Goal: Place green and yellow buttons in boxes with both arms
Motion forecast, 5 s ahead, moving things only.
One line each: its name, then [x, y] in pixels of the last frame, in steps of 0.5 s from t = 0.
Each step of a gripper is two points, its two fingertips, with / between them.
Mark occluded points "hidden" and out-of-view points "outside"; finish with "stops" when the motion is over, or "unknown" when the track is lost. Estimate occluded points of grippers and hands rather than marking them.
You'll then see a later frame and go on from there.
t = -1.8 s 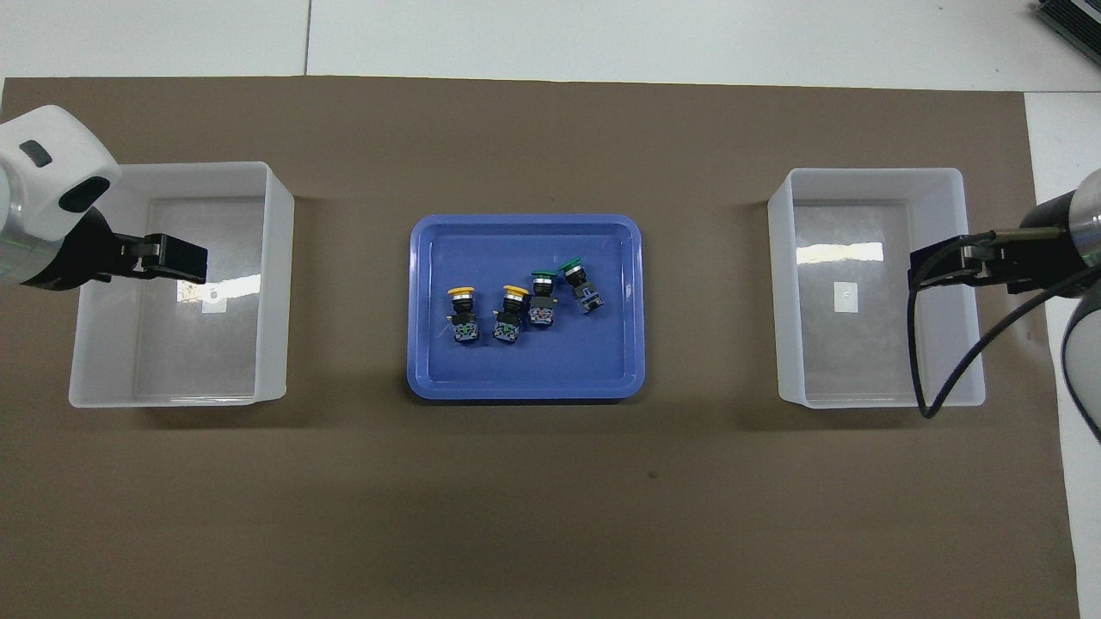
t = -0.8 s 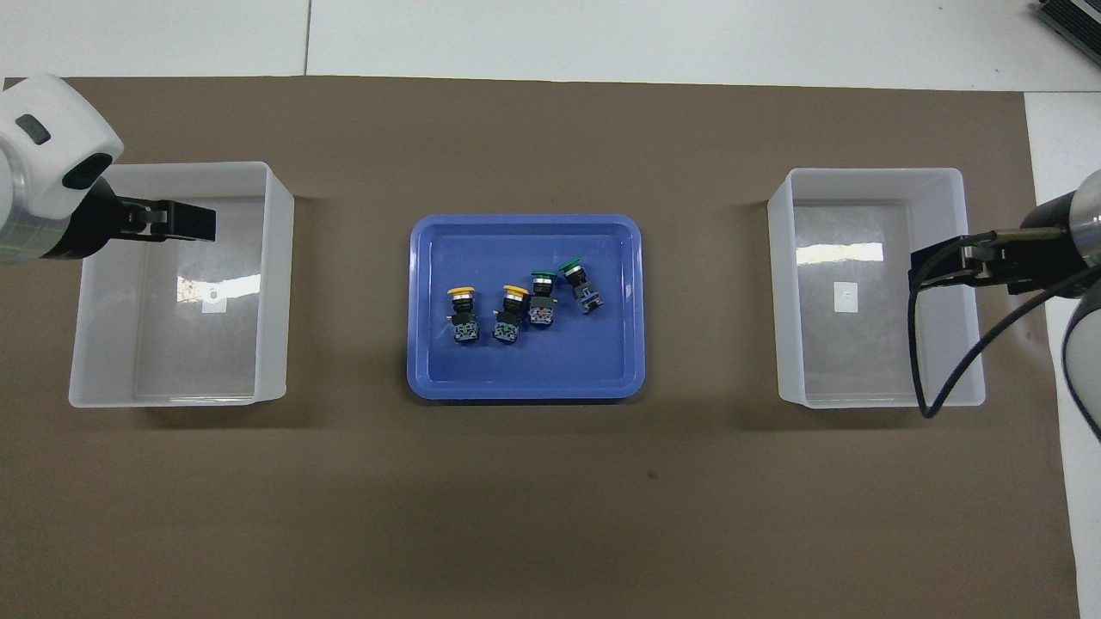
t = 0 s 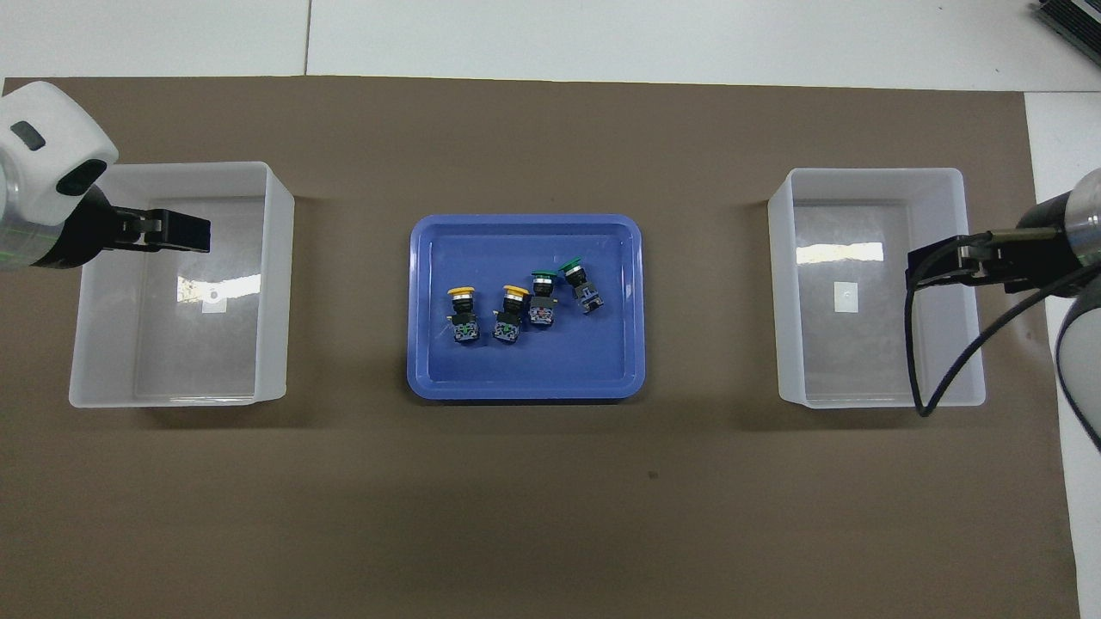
green push button: [581, 285] [581, 285] [581, 285] [581, 285] [581, 285] [581, 285] [581, 285] [589, 276] [646, 244] [773, 223] [865, 222]
robot's left gripper: [200, 240]/[109, 238] [200, 240]/[109, 239] [200, 244]/[109, 243] [223, 280]/[137, 278] [330, 284]/[254, 295] [390, 282]/[321, 293] [417, 298]/[355, 310] [430, 312]/[373, 321] [468, 319]/[416, 327] [486, 322]/[443, 328] [476, 317]/[450, 321]
robot's right gripper: [1006, 281]/[913, 279] [911, 258]/[826, 259] [791, 229]/[715, 232] [684, 230]/[614, 237] [647, 253]/[584, 266] [630, 277]/[574, 299] [614, 284]/[566, 307] [598, 288]/[580, 296] [659, 251]/[637, 256] [795, 231]/[772, 231] [880, 237]/[857, 235]

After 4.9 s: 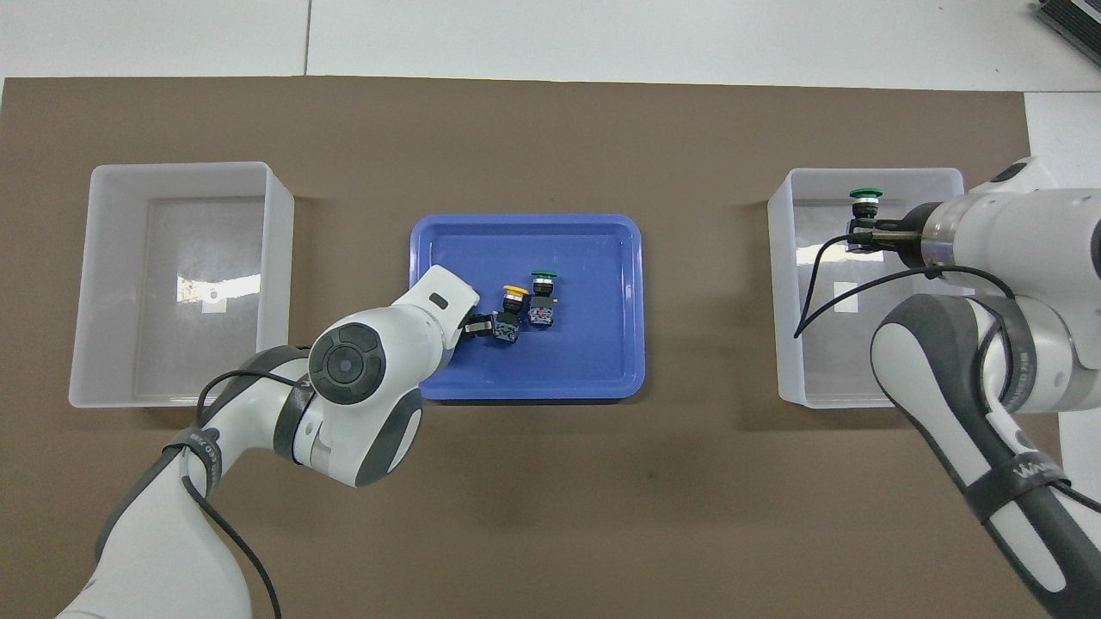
yellow push button: hidden hidden hidden [313, 222] [242, 238] [228, 286] [231, 300] stops
green push button: [865, 220] [862, 239] [855, 250] [855, 256] [855, 256] [855, 256] hidden hidden [855, 256] stops
robot's left gripper: [476, 319]/[450, 323] [476, 313]/[451, 317] [436, 266]/[409, 273] [326, 229]/[298, 237] [247, 242]/[218, 246] [234, 298]/[206, 301] [243, 308]/[214, 311] [238, 278]/[177, 284] [222, 244]/[156, 251] [301, 244]/[237, 257] [306, 237]/[243, 251]
robot's right gripper: [877, 235]/[854, 233] [874, 253]/[853, 250] [871, 259]/[850, 255] [905, 247]/[847, 238] [906, 221]/[834, 213] [862, 221]/[789, 213] [784, 238]/[711, 229] [679, 246]/[608, 241] [626, 239]/[560, 237] [584, 254]/[534, 250] [573, 290]/[526, 288]

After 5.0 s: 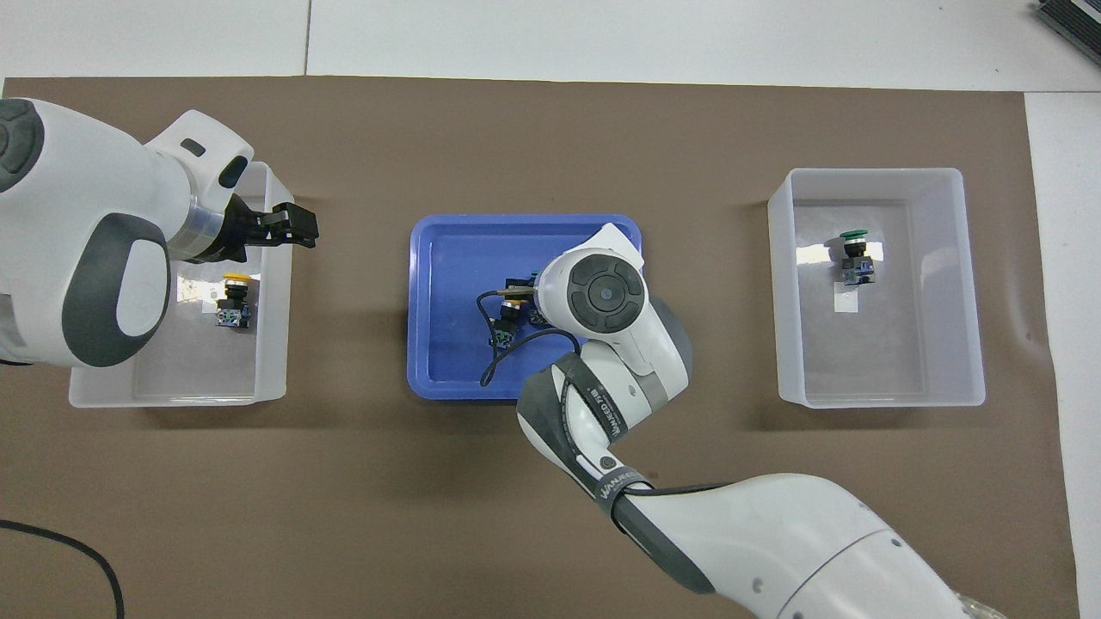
yellow push button: [507, 320] [504, 328] [504, 328] [504, 328] [504, 328] [504, 328] hidden hidden hidden hidden [315, 217]
green push button: [542, 297] [548, 295] [627, 268] [762, 243] [858, 248] [892, 255] [898, 265] stops
robot's left gripper: [306, 237]/[243, 251] [305, 234]/[242, 249] [321, 236]/[260, 250] [407, 263]/[349, 273] [470, 297]/[412, 300] [518, 328]/[464, 330] [536, 344]/[484, 346] [528, 348]/[495, 349] [522, 343]/[496, 345] [485, 295]/[458, 300] [380, 250]/[351, 260]
robot's right gripper: [573, 292]/[525, 289] [566, 300]/[539, 299] [627, 262]/[598, 258] [775, 252]/[744, 249] [882, 250]/[852, 251] [908, 258]/[879, 258] [914, 265]/[887, 266] [922, 266]/[884, 266] [932, 264]/[866, 265] [897, 272]/[824, 270] [963, 287]/[878, 284]

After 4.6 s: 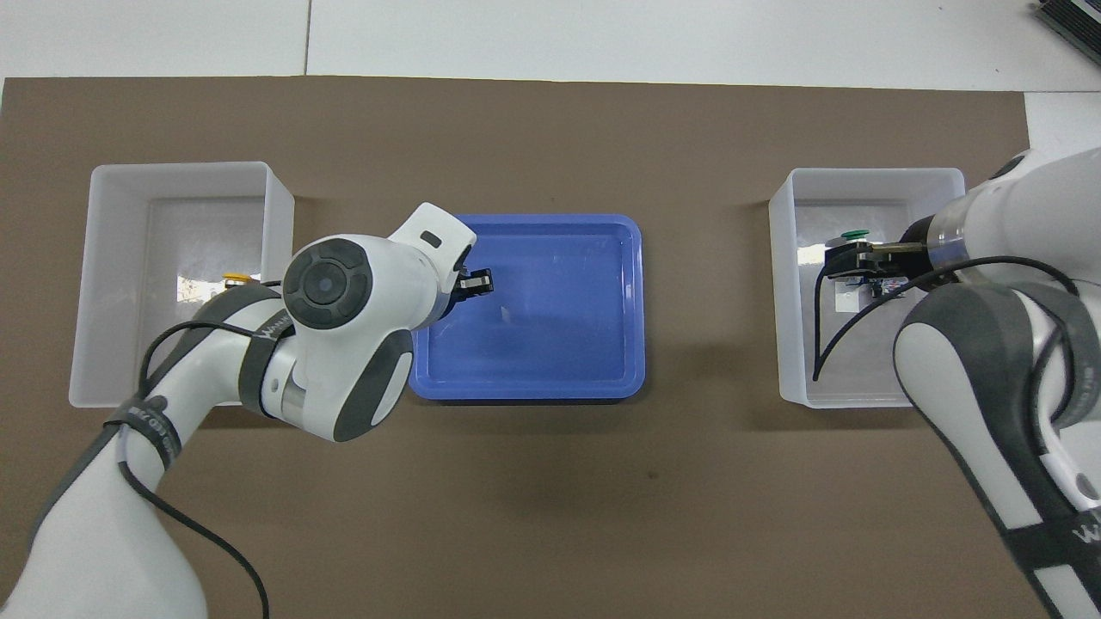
yellow push button: hidden [315, 217] [223, 212] [176, 260] [180, 289] [189, 309] [196, 312] stops
robot's left gripper: [470, 286]/[443, 292] [360, 244]/[330, 255] [239, 238]/[208, 246] [177, 280]/[147, 285] [194, 324]/[165, 329] [203, 330]/[175, 336] [205, 320]/[161, 329] [165, 286]/[118, 294] [165, 270]/[110, 275] [139, 280]/[61, 287] [150, 278]/[55, 286]
robot's right gripper: [910, 272]/[835, 269] [968, 296]/[882, 293] stops

